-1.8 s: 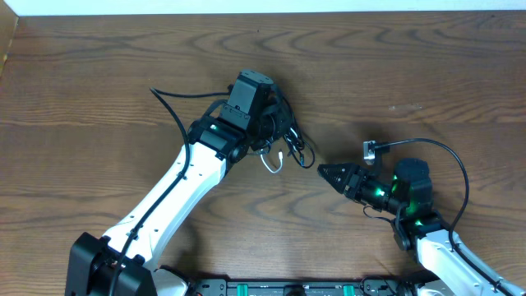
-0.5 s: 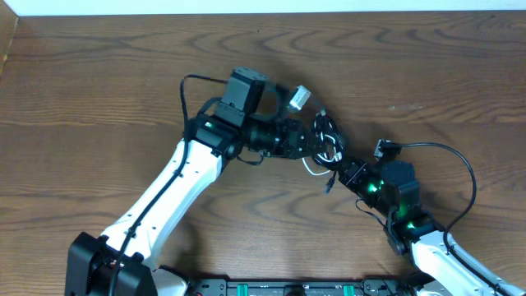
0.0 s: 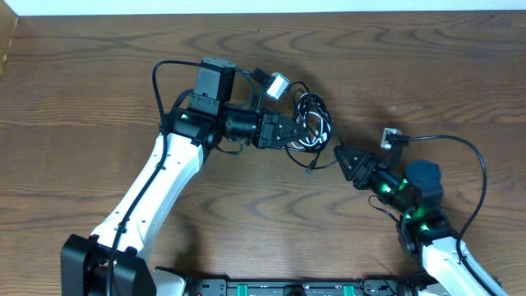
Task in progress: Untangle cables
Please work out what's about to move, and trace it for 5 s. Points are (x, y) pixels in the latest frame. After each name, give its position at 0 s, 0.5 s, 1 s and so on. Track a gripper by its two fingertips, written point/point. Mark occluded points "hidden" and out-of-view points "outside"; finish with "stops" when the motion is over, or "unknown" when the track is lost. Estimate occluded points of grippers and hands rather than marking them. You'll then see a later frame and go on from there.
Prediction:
black cable: (313, 128) (302, 135) (302, 143) (308, 150) (315, 157) (323, 162) (320, 150) (321, 141) (323, 142) (322, 144) (306, 132)
white cable: (313, 130) (297, 141) (298, 142) (304, 150) (310, 158) (317, 165) (314, 153) (313, 144) (315, 145) (313, 147) (294, 129)
robot's left gripper: (306, 132)/(307, 133) (297, 139)/(298, 139) (292, 147)/(292, 148) (307, 160)/(308, 160) (302, 159)/(303, 159) (304, 166)/(305, 167) (312, 161)/(313, 162) (307, 139)/(308, 140) (318, 148)/(318, 149) (321, 147)/(322, 147) (310, 133)/(311, 133)
robot's right gripper: (335, 149)/(343, 150) (323, 164)/(331, 153) (329, 153)/(336, 147) (320, 155)/(327, 151) (325, 144)/(325, 144) (357, 130)/(357, 130) (349, 141)/(366, 146) (334, 159)/(341, 159) (327, 164)/(330, 164) (322, 167)/(323, 167) (328, 171)/(328, 171)

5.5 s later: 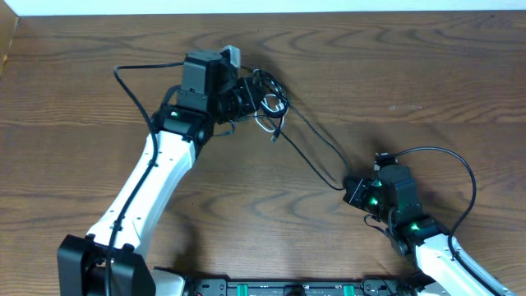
black cable: (286, 118) (275, 122) (290, 148) (305, 151) (302, 149) (285, 139) (286, 136) (314, 146) (325, 149) (329, 151) (330, 149)
white cable: (270, 106) (260, 103) (284, 125) (303, 131) (301, 126) (271, 109) (264, 111) (302, 125) (320, 134) (326, 139) (327, 136)
robot's left gripper: (262, 91)/(263, 90) (249, 95)/(250, 94) (280, 121)/(281, 121) (296, 127)/(297, 127) (300, 122)/(301, 122) (255, 93)/(256, 93) (254, 103)/(255, 102) (296, 123)/(297, 123) (310, 136)/(311, 136) (312, 142)/(313, 143) (311, 142)/(311, 144)
robot's right gripper: (347, 181)/(347, 181) (379, 189)/(382, 191) (339, 149)/(359, 150) (319, 166)/(337, 159) (321, 171)/(321, 171) (357, 170)/(357, 170) (347, 160)/(362, 164) (338, 152)/(349, 157) (340, 152)/(347, 157) (342, 152)/(353, 153) (347, 151)/(359, 150)

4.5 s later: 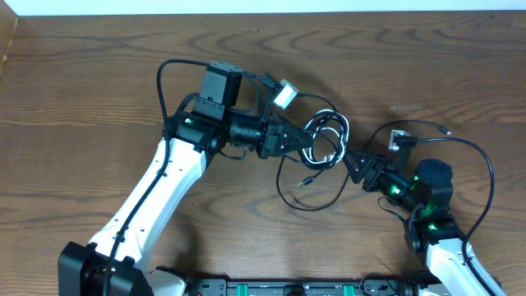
white cable: (326, 139) (327, 136) (314, 133) (316, 140) (315, 143) (314, 145) (314, 148) (318, 151) (321, 153) (323, 152) (323, 146)
robot's left gripper: (312, 142)/(313, 143) (311, 142)/(311, 144) (304, 135)/(305, 135) (312, 141)/(313, 142) (321, 150)/(322, 151) (323, 148)/(324, 149) (305, 135)/(306, 136) (308, 139)/(309, 139) (321, 146)/(322, 146) (336, 144)/(337, 145) (325, 144)/(326, 144)
robot's right gripper: (342, 152)/(353, 153) (347, 151)/(359, 150) (342, 157)/(343, 159) (327, 158)/(329, 161) (334, 152)/(336, 156) (336, 156)/(336, 156) (353, 177)/(353, 177) (340, 153)/(345, 156) (331, 159)/(335, 161) (335, 168)/(335, 168) (337, 167)/(338, 168)

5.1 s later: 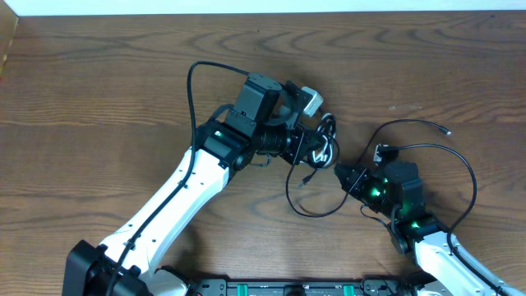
white cable: (323, 145) (319, 144) (316, 144) (313, 144) (313, 144) (313, 144) (313, 144) (313, 144) (313, 147) (312, 151) (310, 151)
robot's left gripper: (323, 141)/(324, 142) (318, 136)/(319, 137) (317, 134)/(319, 134) (317, 134)/(319, 134) (317, 134)/(319, 134) (317, 134)/(318, 134) (317, 134)/(318, 134) (317, 133)/(319, 134) stops
robot's right gripper: (336, 167)/(337, 168) (339, 164)/(339, 164) (338, 163)/(338, 163) (337, 163)/(337, 163) (342, 159)/(342, 159) (362, 166)/(362, 166) (368, 162)/(368, 162) (356, 168)/(359, 171) (341, 156)/(344, 159) (331, 160)/(332, 163) (329, 157)/(331, 161)

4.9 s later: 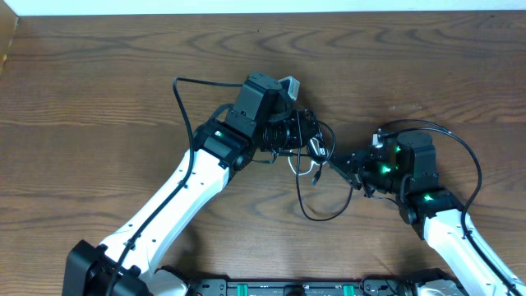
black cable: (327, 155) (327, 154) (327, 153) (329, 151) (339, 139) (347, 126) (336, 130) (321, 135) stops
white cable: (310, 151) (308, 152) (306, 153) (308, 152) (325, 142) (337, 123) (320, 119) (297, 133) (305, 134) (313, 128) (309, 127)
robot's left gripper: (315, 130)/(317, 130) (316, 129)/(317, 129) (317, 125)/(319, 124) (317, 125)/(318, 124) (317, 125)/(318, 124) (343, 94)/(344, 94) (318, 94)/(319, 94) (291, 105)/(292, 103) (298, 109)/(298, 107) (303, 111)/(304, 110) (299, 106)/(300, 104)
robot's right gripper: (329, 158)/(331, 161) (322, 160)/(325, 165) (324, 158)/(326, 165) (324, 158)/(325, 164) (325, 161)/(325, 161) (348, 177)/(348, 177) (361, 162)/(368, 171) (329, 157)/(341, 165) (318, 161)/(331, 166) (329, 156)/(340, 168) (334, 156)/(342, 172)

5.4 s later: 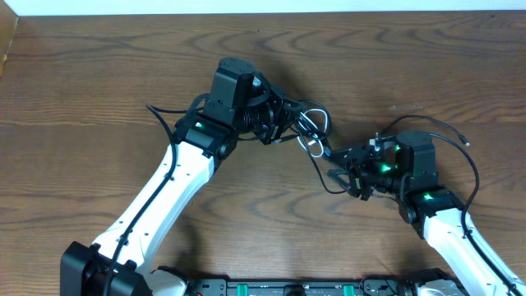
black cable: (325, 137) (327, 136) (330, 135) (338, 129) (346, 124) (338, 120) (332, 119) (330, 119) (335, 117) (328, 116) (311, 126)
white cable: (313, 131) (315, 129) (318, 126) (328, 120) (337, 115) (321, 110) (313, 112) (314, 113) (329, 108) (332, 114) (306, 137)
robot's left gripper: (304, 108)/(304, 107) (310, 110)/(311, 108) (315, 103)/(316, 102) (331, 106)/(332, 105) (339, 104)/(340, 103) (320, 88)/(321, 87) (296, 80)/(297, 79) (306, 87)/(306, 85) (321, 63)/(321, 62) (317, 85)/(318, 85) (299, 93)/(300, 93)
robot's right gripper: (324, 155)/(328, 171) (324, 154)/(327, 171) (327, 151)/(330, 168) (329, 140)/(329, 161) (334, 132)/(341, 149) (330, 133)/(350, 139) (298, 147)/(316, 131) (309, 139)/(309, 139) (355, 143)/(355, 143) (384, 151)/(385, 151) (335, 140)/(361, 147)

